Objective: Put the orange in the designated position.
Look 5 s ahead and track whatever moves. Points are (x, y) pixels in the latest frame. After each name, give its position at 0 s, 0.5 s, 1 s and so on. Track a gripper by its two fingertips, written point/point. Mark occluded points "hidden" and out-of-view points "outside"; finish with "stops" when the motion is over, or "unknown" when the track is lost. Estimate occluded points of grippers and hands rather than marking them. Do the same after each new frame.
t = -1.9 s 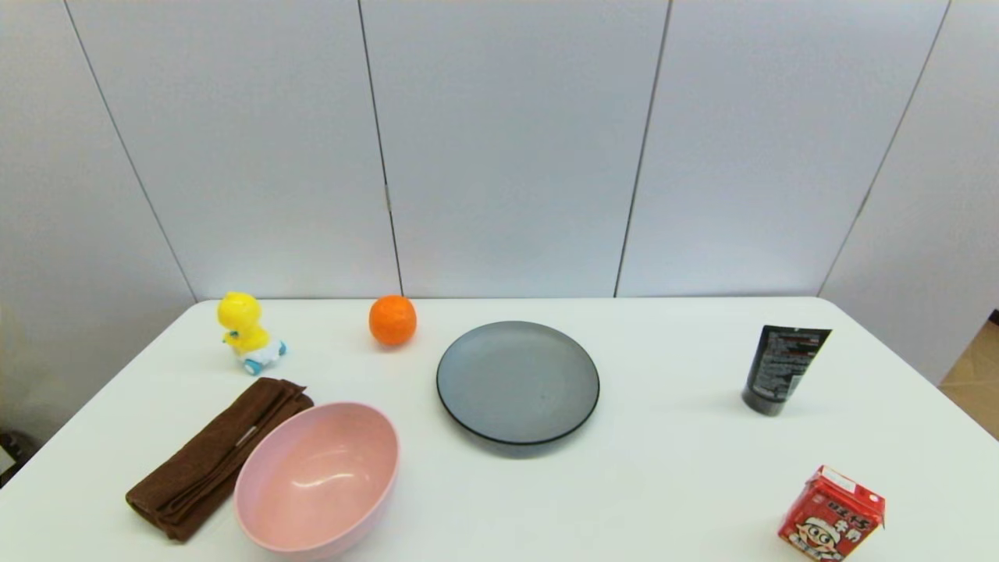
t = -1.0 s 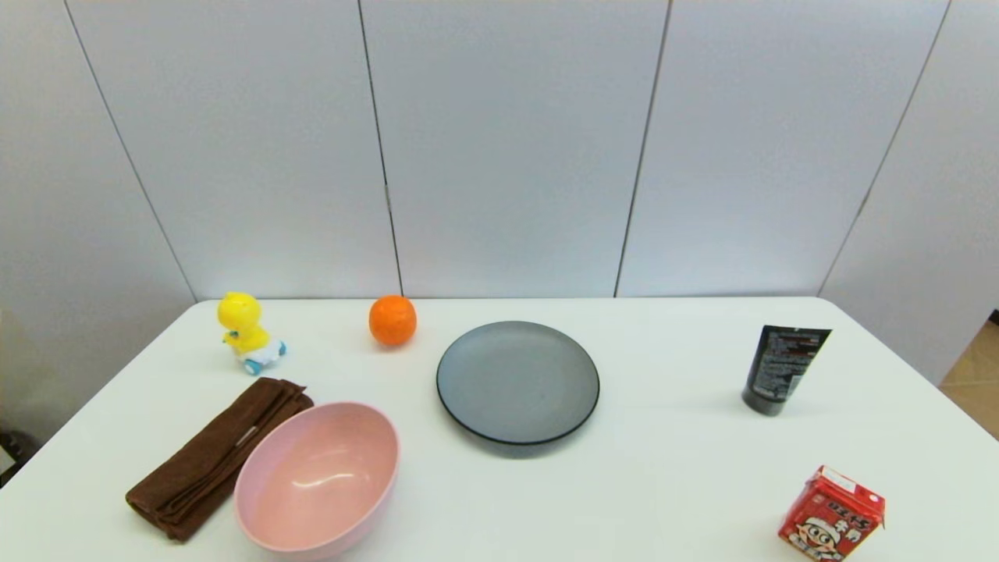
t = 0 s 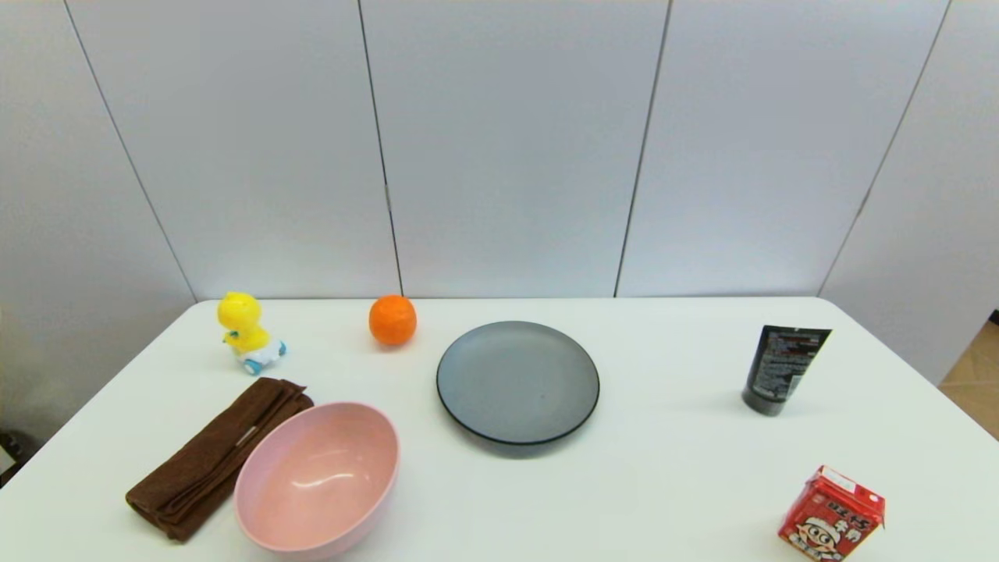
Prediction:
robot's left gripper: outside outside outside/(14, 513) outside/(117, 367) (167, 299)/(254, 307) (236, 272)/(309, 281) (269, 284)/(338, 294) (300, 276)/(362, 285) (340, 288)/(394, 295) (360, 299)/(413, 308) (367, 311)/(418, 319)

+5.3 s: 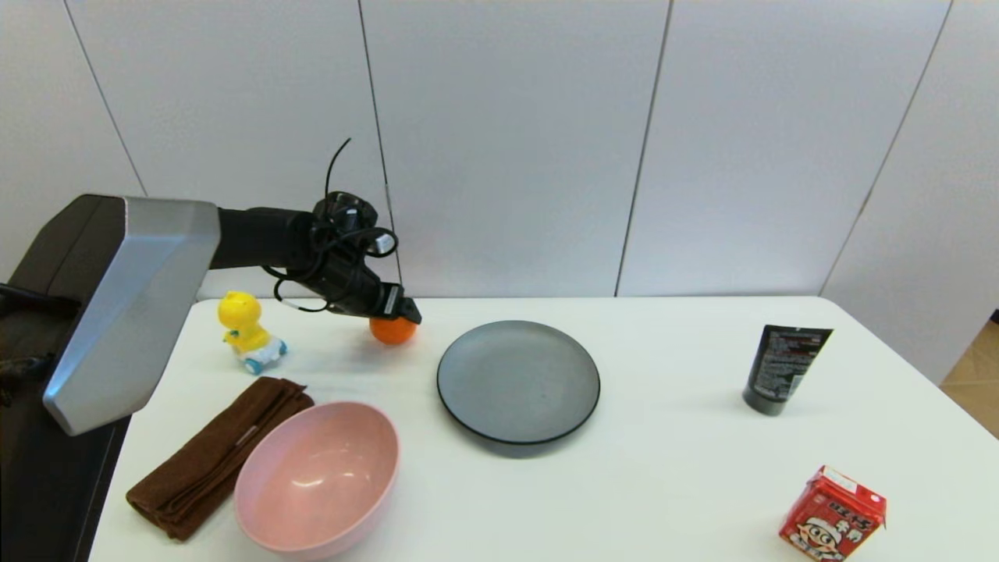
orange: (393, 320) (393, 320) (392, 320) (384, 308) (343, 288) (214, 352) (126, 425) (105, 439) (139, 391) (159, 378) (165, 389)
robot's left gripper: (370, 311)/(421, 320) (375, 316)/(424, 324) (382, 318)/(417, 324) (376, 306)/(412, 312) (332, 286)/(374, 292) (205, 344)/(261, 350) (70, 453)/(144, 449) (91, 442)/(160, 435) (133, 387)/(193, 381) (150, 376)/(204, 368) (159, 393)/(212, 386)

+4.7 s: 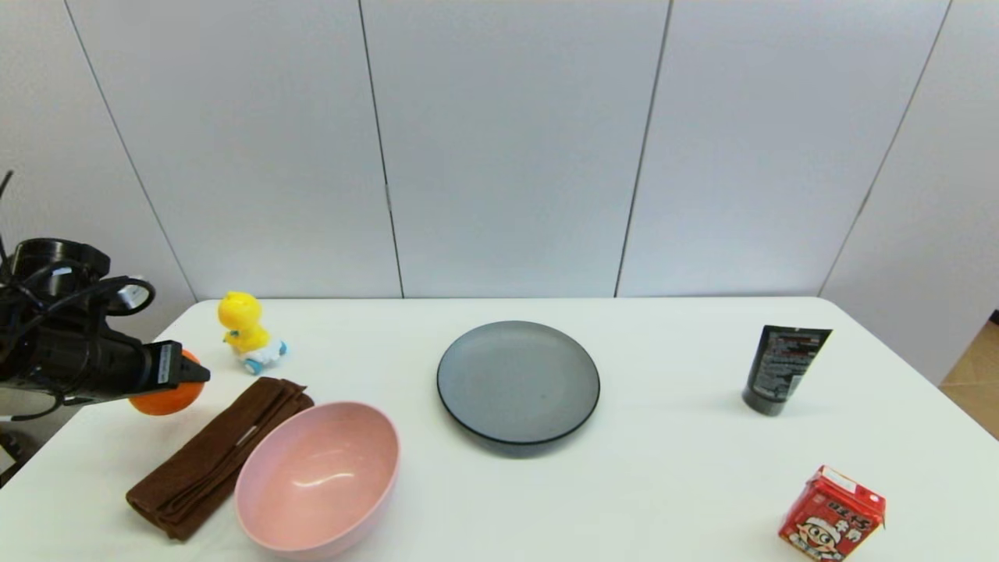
orange: (165, 381) (164, 396) (159, 406) (159, 406) (162, 411) stops
robot's left gripper: (156, 385)/(209, 377) (155, 399)/(208, 390) (150, 410)/(204, 400) (150, 409)/(204, 400) (153, 415)/(206, 406) stops

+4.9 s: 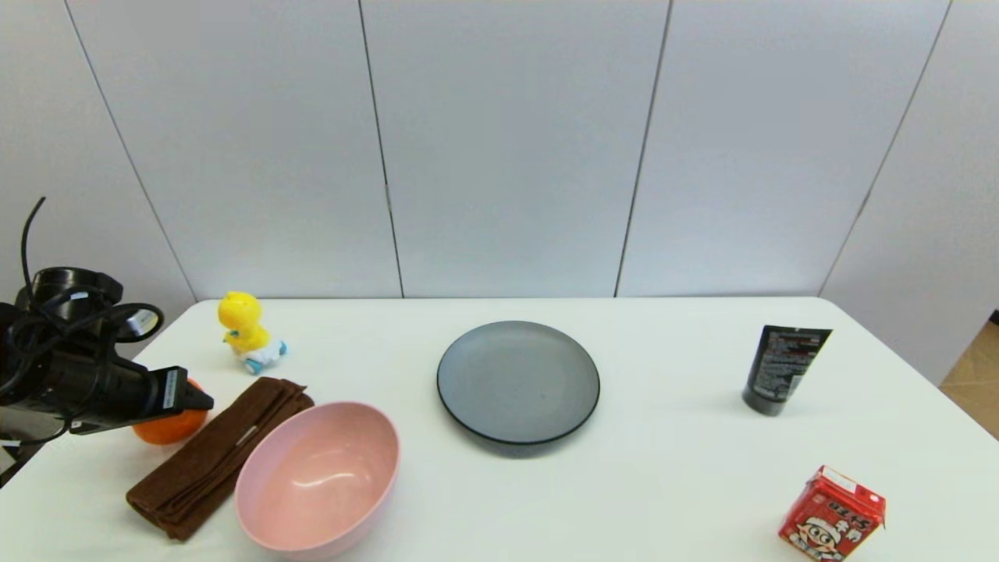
robot's left gripper: (160, 413)/(213, 404) (154, 416)/(218, 404) (149, 413)/(221, 401) (141, 398)/(218, 384) (131, 371)/(211, 358) (66, 306)/(163, 298) outside/(91, 283) outside/(2, 363) outside/(13, 495) outside outside

